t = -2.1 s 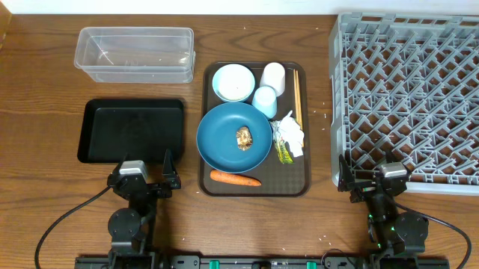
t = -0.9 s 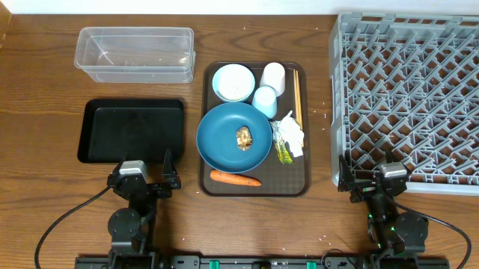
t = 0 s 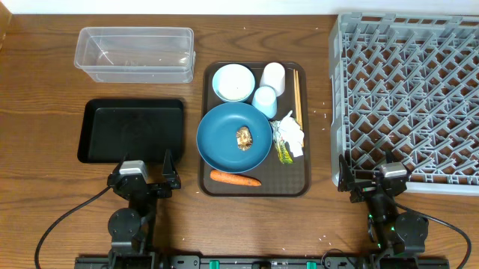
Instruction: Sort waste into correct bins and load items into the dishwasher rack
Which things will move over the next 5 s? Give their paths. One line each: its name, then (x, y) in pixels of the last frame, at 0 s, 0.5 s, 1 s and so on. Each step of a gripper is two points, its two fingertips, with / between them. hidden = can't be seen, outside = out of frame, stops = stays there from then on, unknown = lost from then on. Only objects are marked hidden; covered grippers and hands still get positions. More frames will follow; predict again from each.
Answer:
robot's left gripper: (130, 154)/(168, 151) (145, 153)/(180, 153) (175, 158)/(202, 165) (178, 155)/(209, 157) (230, 148)/(264, 163) (252, 161)/(282, 180) (249, 160)/(278, 178) (250, 162)/(269, 174) (252, 162)/(265, 171) (255, 164)/(261, 168) (262, 156)/(263, 156)

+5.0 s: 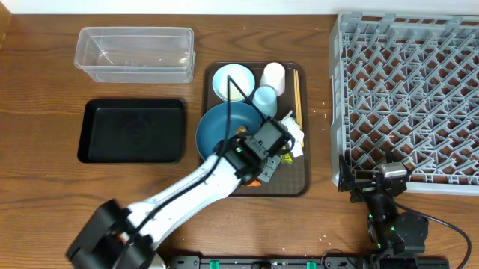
dark blue plate: (234, 137) (234, 137) (234, 137) (233, 138) (232, 140) (230, 140) (178, 109) (149, 106) (140, 106) (133, 109) (126, 112)
brown food scrap: (242, 137) (242, 137) (242, 137) (242, 137) (240, 139) (237, 137) (165, 131) (146, 128) (137, 131) (129, 138) (122, 146)
orange carrot: (235, 179) (235, 179) (235, 179) (235, 179) (234, 181) (234, 191) stops
robot's left gripper: (261, 157)/(262, 157) (254, 152)/(270, 161) (252, 160)/(267, 169) (251, 163)/(266, 172) (259, 164)/(260, 164) (262, 156)/(262, 157) (220, 121)/(221, 121) (166, 96)/(167, 96) (150, 94)/(151, 94) (128, 95)/(128, 94) (125, 95)/(125, 95)

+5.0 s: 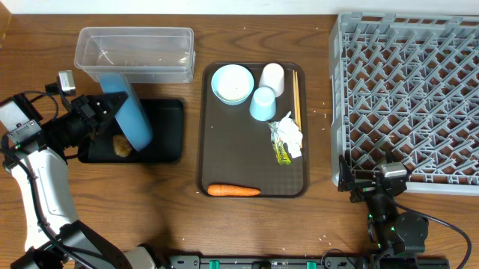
dark blue plate: (126, 112) (155, 121) (183, 130) (222, 137) (231, 146) (230, 139) stops
robot's left gripper: (125, 95)/(125, 95) (137, 93)/(137, 93) (207, 126)/(208, 126) (252, 147)/(253, 147) (265, 159)/(266, 159) (259, 151)/(259, 152) (259, 153)/(259, 153) (257, 151)/(264, 155) (231, 155)/(264, 173) (218, 182)/(254, 184) (211, 197)/(243, 182)

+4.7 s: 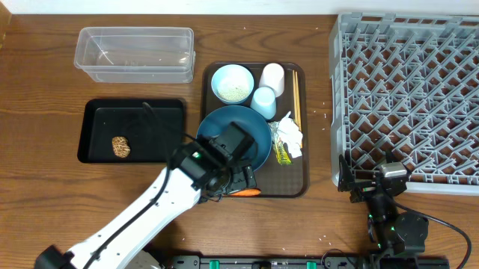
robot's left gripper: (212, 191)/(247, 181) (208, 204)/(239, 187) (208, 207)/(237, 188) (207, 208)/(234, 188) (211, 201)/(231, 185) (215, 199)/(231, 183) (217, 197)/(233, 182) (221, 193)/(233, 181) (223, 192)/(232, 183) stops

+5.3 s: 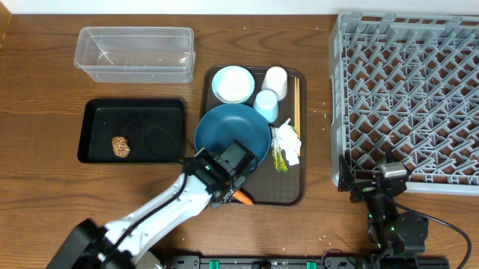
dark blue plate: (232, 138) (235, 137) (235, 137) (235, 137) (235, 137) (235, 137) (235, 137) (233, 144) (231, 152) (229, 158) (229, 158)
orange carrot: (231, 191) (227, 188) (199, 167) (151, 133) (143, 138) (150, 125) (157, 113) stops
robot's left gripper: (224, 188)/(229, 183) (222, 190)/(227, 185) (197, 169)/(200, 164) (139, 127)/(141, 122) (120, 143)/(132, 120) (164, 130)/(177, 115) (224, 153)/(225, 152) (217, 175)/(218, 175) (223, 191)/(223, 190) (230, 181)/(231, 181) (214, 116)/(215, 116)

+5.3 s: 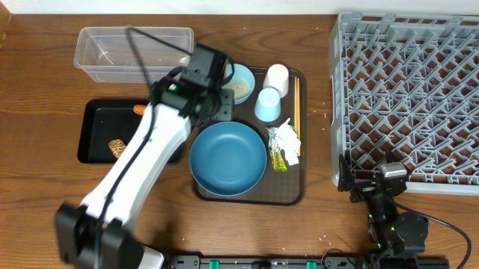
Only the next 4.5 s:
robot's left gripper: (212, 103)/(231, 105) (220, 85)/(248, 93) (225, 83)/(249, 101) (228, 79)/(250, 98) (229, 86)/(248, 104) (229, 90)/(246, 106) (230, 96)/(243, 107) (237, 94)/(242, 99) (239, 96)/(239, 96) (241, 89)/(242, 89)

